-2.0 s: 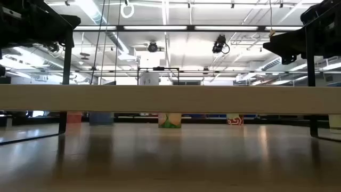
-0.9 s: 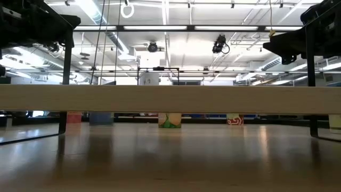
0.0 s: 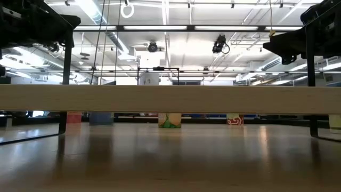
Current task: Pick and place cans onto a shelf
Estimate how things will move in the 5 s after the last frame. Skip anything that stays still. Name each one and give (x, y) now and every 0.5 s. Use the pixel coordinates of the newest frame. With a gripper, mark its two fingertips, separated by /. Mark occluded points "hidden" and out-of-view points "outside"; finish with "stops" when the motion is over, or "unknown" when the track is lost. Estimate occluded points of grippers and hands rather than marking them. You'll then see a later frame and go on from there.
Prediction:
robot's left gripper: (85, 21)/(83, 20) (85, 21)/(83, 20) (85, 21)/(83, 20) (88, 20)/(86, 17) (113, 27)/(113, 26) (162, 33)/(163, 31) (184, 51)/(191, 39) (207, 50)/(208, 34) (194, 43)/(188, 25) (182, 61)/(183, 47) (184, 67)/(182, 58)

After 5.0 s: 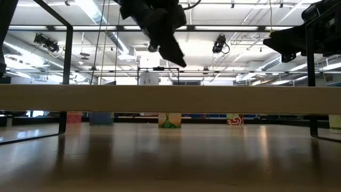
green sliced peaches can: (170, 114) (170, 114) (170, 114) (168, 114) (152, 77) (137, 41) (121, 72) (86, 79) (85, 81) stops
robot's left gripper: (184, 67)/(182, 58) (179, 89)/(174, 89) (179, 105)/(173, 107) (173, 112)/(168, 115) (164, 82)/(172, 80) (137, 51)/(153, 40) (128, 70)/(130, 73) (102, 78)/(95, 76) (104, 85)/(95, 80) (103, 85)/(92, 79) (109, 78)/(95, 68)

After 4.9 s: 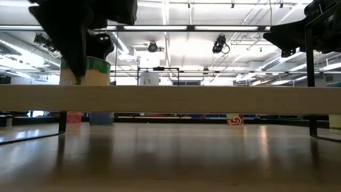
robot's left gripper: (103, 84)/(89, 75) (123, 19)/outside outside outside outside outside outside outside outside outside (113, 18)/outside

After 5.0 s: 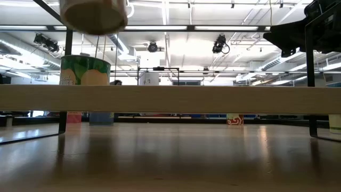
red and white tomato can: (93, 4) (67, 18) (36, 26) (27, 33) (23, 35) (21, 44) (22, 48) stops
robot's left gripper: (113, 18)/outside (95, 36)/(72, 17) (77, 49)/(36, 33) (66, 51)/(9, 29) (61, 56)/outside (63, 61)/(3, 34) (57, 62)/outside (47, 57)/outside (84, 7)/outside (140, 0)/outside outside

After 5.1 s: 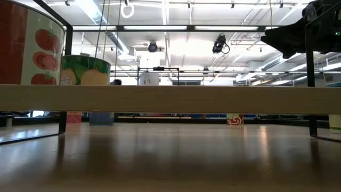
blue and green peas can: (101, 108) (101, 108) (101, 108) (102, 108) (107, 108) (110, 108) (112, 108) (134, 85) (159, 41) hidden (155, 42)
robot's left gripper: outside (108, 57)/(120, 53) (104, 85)/(122, 83) (96, 88)/(114, 89) (98, 89)/(117, 89) (103, 91)/(123, 89) (104, 96)/(123, 94) (123, 84)/(136, 79) (161, 6)/outside outside (173, 11)/outside
robot's right gripper: (264, 33)/(260, 38) (264, 33)/(260, 38) (262, 31)/(260, 38) (261, 33)/(260, 39) (261, 32)/(260, 39) (262, 32)/(260, 39) (262, 32)/(260, 39) (262, 32)/(260, 38) (262, 29)/(261, 35) outside outside

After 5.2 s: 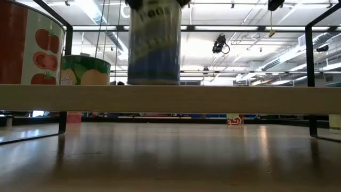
blue and green peas can: (155, 42) (150, 48) (149, 53) (149, 56) stops
pale yellow can: (339, 108) (339, 108) (339, 108) (339, 108) (339, 108) (339, 108) (339, 108) (339, 108) (340, 109) (337, 110) (331, 113)
robot's left gripper: (172, 35)/(142, 14) (165, 46)/(133, 23) (165, 47)/(133, 25) (164, 47)/(134, 28) (169, 20)/(150, 2) outside outside (130, 12)/(137, 13) (132, 15)/(139, 17) (135, 15)/(140, 16) (137, 15)/(143, 16)
robot's right gripper: outside outside outside outside outside outside/(266, 9) (310, 38)/(323, 50) (298, 68)/(336, 69) (334, 84)/outside (309, 85)/outside (301, 91)/(323, 93)

